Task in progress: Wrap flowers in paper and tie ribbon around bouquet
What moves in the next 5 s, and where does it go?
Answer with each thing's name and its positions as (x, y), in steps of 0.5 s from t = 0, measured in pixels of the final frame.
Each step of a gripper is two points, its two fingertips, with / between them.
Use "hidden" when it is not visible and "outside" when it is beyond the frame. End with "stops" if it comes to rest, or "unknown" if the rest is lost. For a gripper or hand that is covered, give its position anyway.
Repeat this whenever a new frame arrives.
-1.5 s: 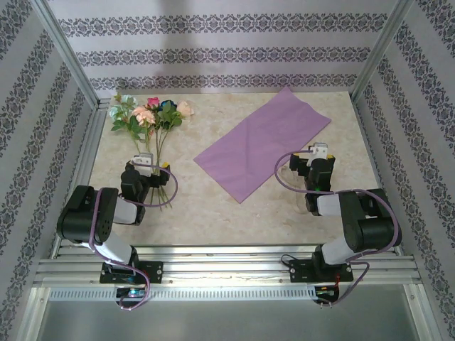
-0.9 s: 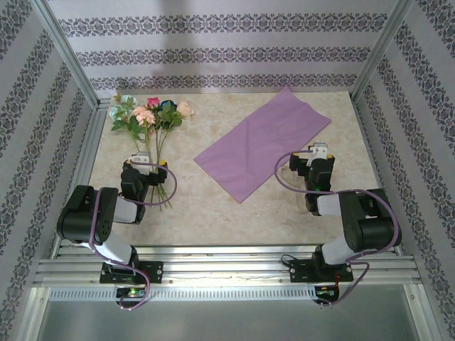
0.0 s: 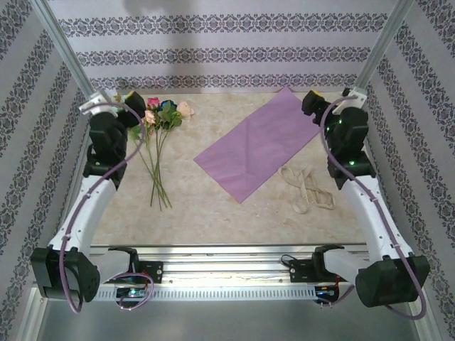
purple and pink wrapping paper: (262, 144) (258, 145) (254, 145) (241, 148) (238, 150) (235, 153) (234, 155) (233, 157) (232, 159) (233, 160) (240, 160)
robot's left gripper: (109, 108)/(133, 95) (189, 151)/(198, 145) (212, 154)/(214, 153) (198, 184)/(200, 183) (176, 161)/(179, 158) (160, 175)/(161, 172) (160, 174)/(162, 171) (161, 174)/(163, 171) (163, 173)/(165, 170) (181, 183)/(181, 183) (199, 181)/(199, 181)
robot's right gripper: (311, 93)/(336, 103) (243, 161)/(256, 163) (251, 165)/(260, 167) (239, 169)/(249, 171) (208, 179)/(220, 173) (185, 193)/(195, 185) (187, 193)/(191, 190) (183, 193)/(188, 191) (185, 192)/(186, 191) (199, 169)/(199, 169) (245, 178)/(245, 178)

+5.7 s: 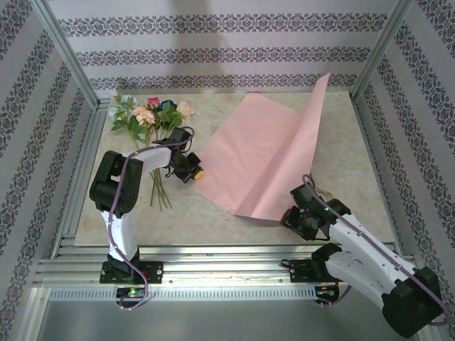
purple and pink wrapping paper: (260, 158) (253, 152) (252, 156) (257, 166) (257, 173) (242, 166) (236, 166) (230, 166) stops
robot's left gripper: (200, 174)/(200, 174) (189, 166)/(189, 166) (247, 173)/(247, 173) (257, 199)/(257, 199) (246, 191)/(246, 191) (229, 182)/(230, 181) (193, 161)/(197, 158) (155, 145)/(161, 143) (156, 148)/(161, 148) (160, 149)/(162, 149) (160, 146)/(160, 146)
robot's right gripper: (285, 224)/(296, 231) (298, 193)/(311, 199) (310, 175)/(322, 182) (303, 156)/(314, 164) (286, 175)/(290, 179) (270, 182)/(273, 184) (265, 186)/(268, 188) (265, 192)/(268, 194) stops

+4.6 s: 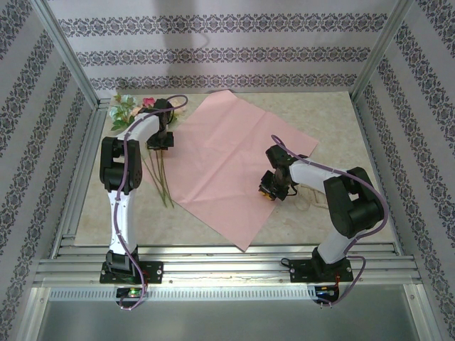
cream rose: (165, 144) (164, 141) (182, 121) (214, 127) (241, 133) (242, 137) stops
dark blue rose: (162, 146) (162, 146) (163, 146) (163, 146) (164, 146) (164, 146) (164, 146) (164, 146) (164, 146) (180, 141) (207, 132)
robot's left gripper: (160, 149)/(161, 149) (160, 144)/(160, 144) (179, 128)/(179, 128) (233, 133)/(233, 133) (238, 138)/(239, 137) (207, 128)/(215, 125) (159, 136)/(167, 134) (160, 140)/(163, 139) (157, 141)/(163, 141) (161, 142)/(161, 142) (178, 122)/(178, 122)
robot's right gripper: (263, 194)/(266, 196) (263, 194)/(266, 196) (263, 194)/(266, 196) (262, 202)/(264, 204) (262, 207)/(264, 209) stops

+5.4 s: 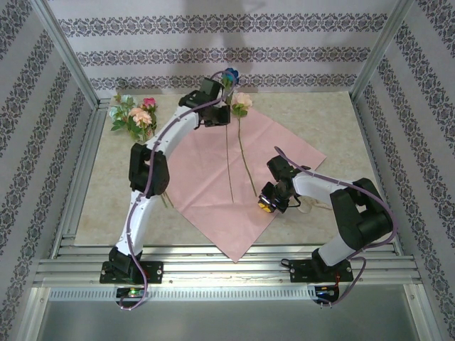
dark blue rose: (228, 126) (228, 133) (227, 141) stops
pale blue leafy flower: (136, 141) (136, 141) (136, 141) (136, 141) (136, 141) (135, 142) (159, 138) (200, 129) (240, 120) (239, 126) (236, 131)
robot's left gripper: (225, 120)/(225, 120) (224, 129)/(233, 127) (152, 118)/(162, 115) (144, 141)/(152, 141) (128, 143)/(137, 140) (133, 150)/(140, 147) (131, 146)/(131, 146) (182, 117)/(182, 117) (242, 125)/(242, 125) (238, 134)/(238, 134) (233, 138)/(236, 137)

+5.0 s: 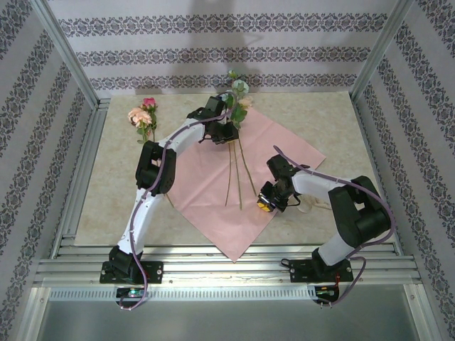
peach peony: (146, 145) (146, 145) (144, 146) (141, 148) (139, 146) (138, 132) (190, 120) (224, 122) (218, 130) (211, 137) (209, 139)
hot pink rose: (155, 146) (155, 146) (159, 144) (164, 142) (168, 141) (173, 143) stops
robot's left gripper: (233, 138)/(236, 138) (193, 117)/(202, 114) (142, 143)/(150, 141) (142, 153)/(148, 153) (131, 144)/(131, 144) (126, 127)/(126, 127) (196, 119)/(196, 119) (222, 128)/(227, 126) (185, 117)/(193, 116) (160, 155)/(167, 156) (164, 156)/(170, 157)

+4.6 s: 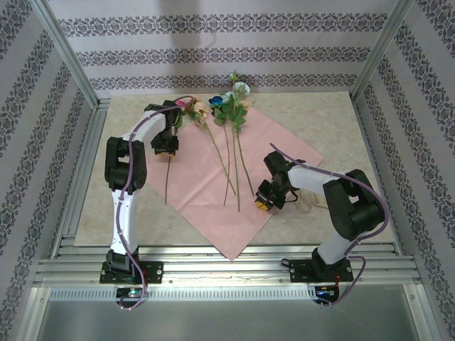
peach peony: (209, 139) (209, 139) (209, 139) (209, 139) (205, 139) (203, 139) (203, 139) (203, 139) (206, 142) (211, 120) (232, 120)
hot pink rose: (173, 144) (172, 144) (172, 144) (171, 144) (155, 130) (222, 109) (225, 119) (227, 126) stops
robot's left gripper: (162, 155)/(168, 155) (164, 156)/(170, 156) (166, 152)/(173, 152) (169, 156)/(169, 156) (154, 143)/(154, 143) (221, 124)/(221, 124) (210, 135)/(217, 131) (193, 142)/(201, 137) (208, 140)/(208, 140) (203, 124)/(203, 124) (232, 122)/(232, 122)

